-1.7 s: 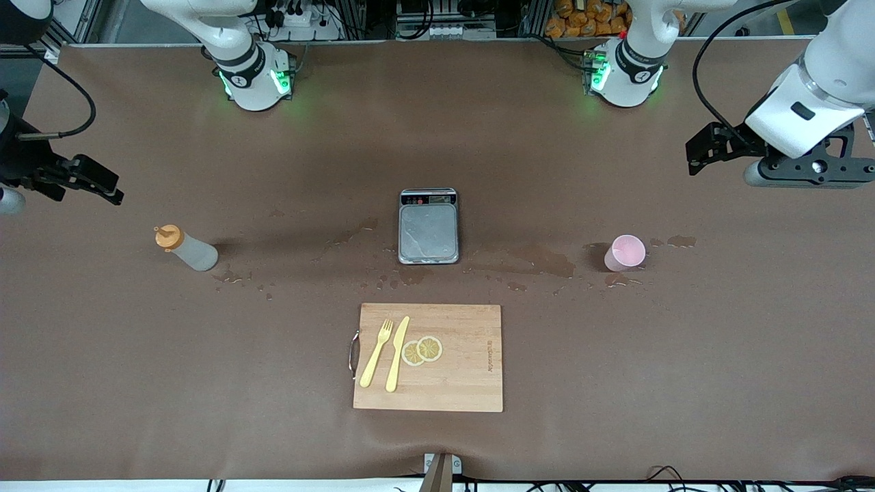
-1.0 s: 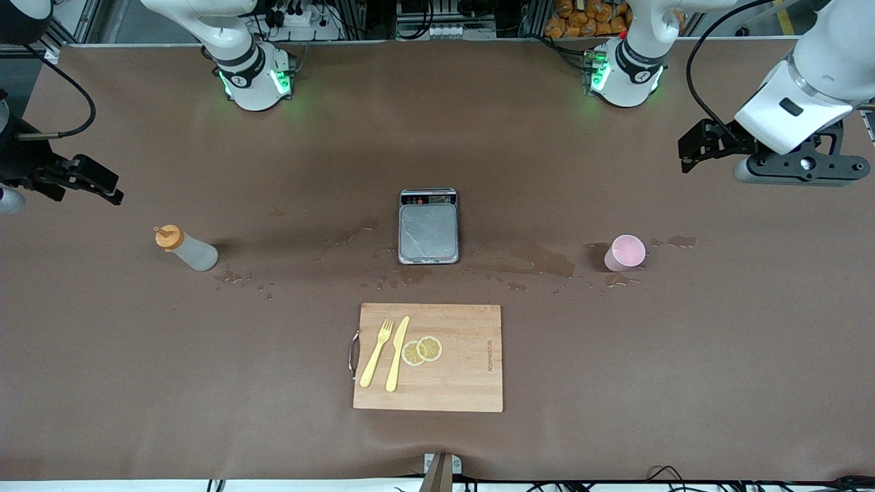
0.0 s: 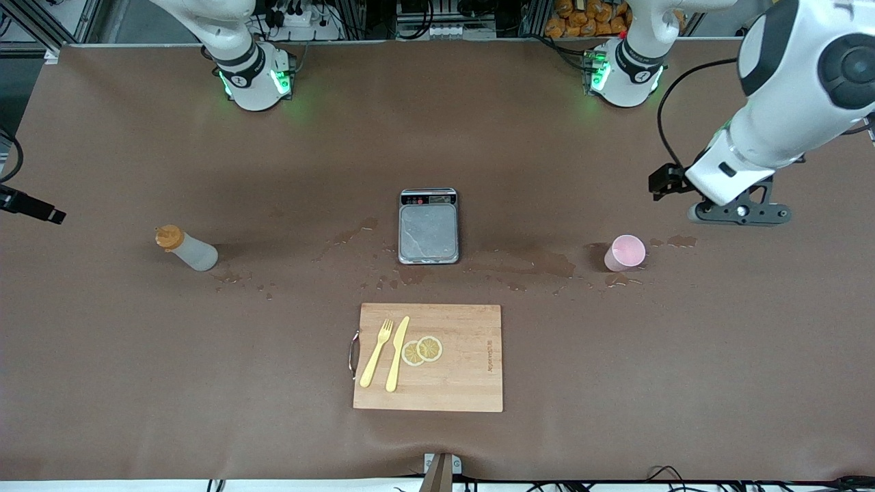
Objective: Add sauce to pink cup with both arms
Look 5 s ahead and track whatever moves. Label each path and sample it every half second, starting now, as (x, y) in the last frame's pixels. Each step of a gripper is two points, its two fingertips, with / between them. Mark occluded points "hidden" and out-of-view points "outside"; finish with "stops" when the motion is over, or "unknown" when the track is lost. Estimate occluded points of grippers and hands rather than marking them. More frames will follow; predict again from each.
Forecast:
pink cup: (625, 253) (625, 253) (625, 253) (625, 253) (625, 253) (625, 253) (621, 257) (617, 261) (563, 247) (488, 225) (431, 219)
robot's left gripper: (657, 197)/(708, 199) (647, 218)/(693, 219) (644, 240)/(685, 238) (630, 255)/(667, 249) (630, 254)/(665, 246) (626, 249)/(659, 241) (635, 247)/(644, 244) (637, 255)/(638, 255) (592, 253)/(594, 253) (501, 216)/(502, 216) (445, 217)/(446, 216)
robot's right gripper: (16, 203)/(60, 218) (23, 202)/(58, 220) (43, 201)/(59, 223) (74, 203)/(77, 234) (112, 210)/(112, 245) (137, 219)/(133, 255) (152, 225)/(148, 260) (166, 232)/(163, 267) (179, 239)/(177, 273) (188, 240)/(188, 274) (194, 242)/(194, 266)

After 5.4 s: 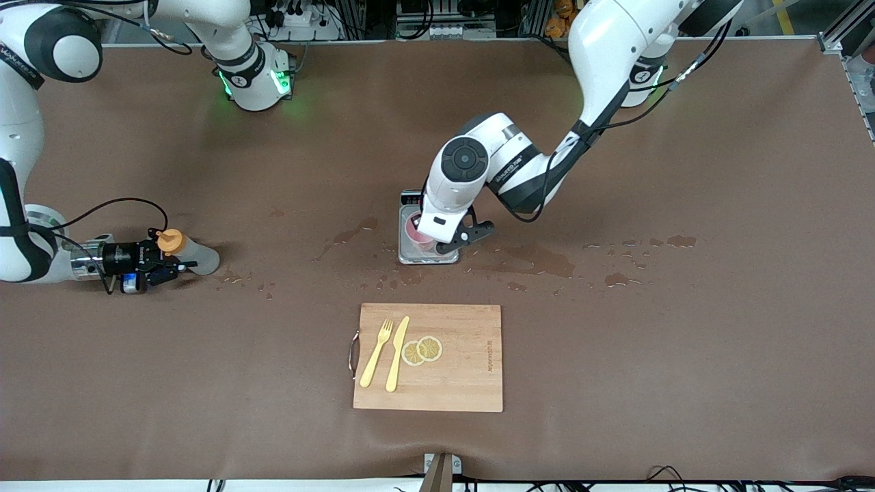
sauce bottle with orange cap: (190, 253) (191, 260) (190, 262) (199, 260) (236, 256) (262, 252) (287, 242) (313, 232) (336, 222) (346, 220) (355, 216)
robot's left gripper: (435, 224)/(436, 223) (426, 222)/(433, 220) (413, 231)/(443, 218) (431, 244)/(467, 226) (481, 254)/(520, 235) (546, 261)/(589, 244) (615, 259)/(662, 248) (664, 226)/(719, 225) (702, 191)/(761, 195) (715, 168)/(776, 173) (716, 169)/(775, 169)
robot's right gripper: (195, 245)/(195, 262) (196, 252)/(197, 267) (192, 254)/(194, 270) (201, 251)/(205, 268) (234, 245)/(238, 264) (259, 240)/(261, 258) (297, 226)/(299, 244) (312, 219)/(311, 237) (317, 209)/(317, 226) (318, 207)/(317, 224) (322, 205)/(321, 220)

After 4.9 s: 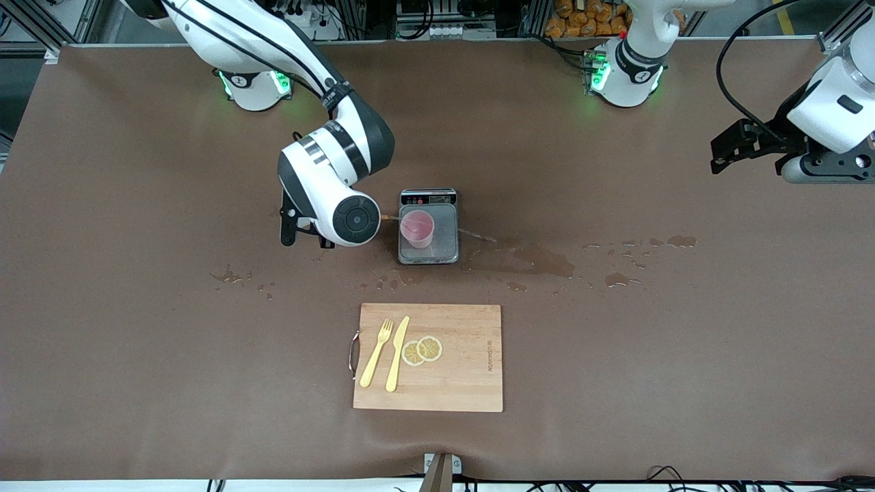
sauce bottle with orange cap: (355, 216) hidden (328, 225) (279, 229) (229, 232) (195, 236) (185, 241) (185, 243) (193, 243) stops
robot's right gripper: (322, 205)/(321, 220) (322, 205)/(321, 220) (310, 213)/(309, 229) (266, 220)/(268, 237) (228, 223)/(233, 240) (183, 227)/(189, 243) (184, 236)/(188, 250) (189, 236)/(192, 249) (200, 237)/(203, 249) (179, 234)/(187, 266) (123, 238)/(134, 273)

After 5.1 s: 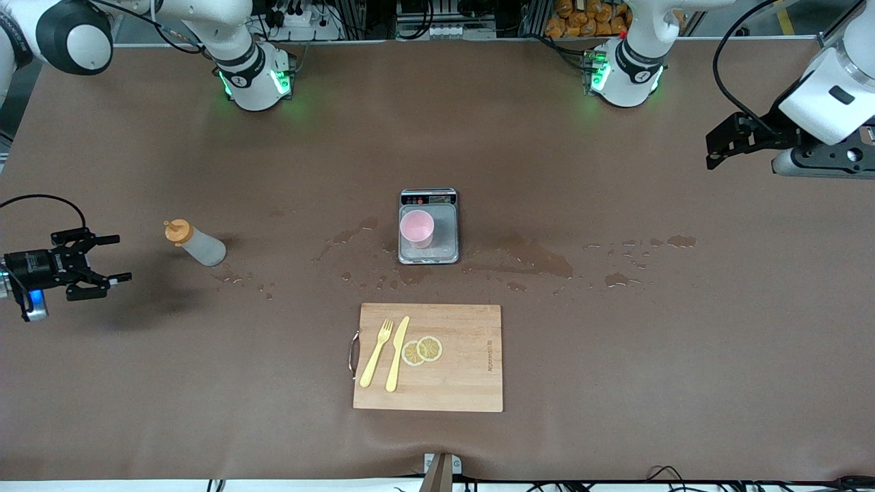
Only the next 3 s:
robot's left gripper: (711, 165)/(771, 167) (744, 166)/(803, 163) stops
robot's right gripper: (119, 239)/(130, 274) (124, 233)/(149, 264) (157, 232)/(196, 251) (86, 217)/(133, 222) (118, 198)/(168, 198) (97, 208)/(150, 209) (96, 214)/(149, 215)

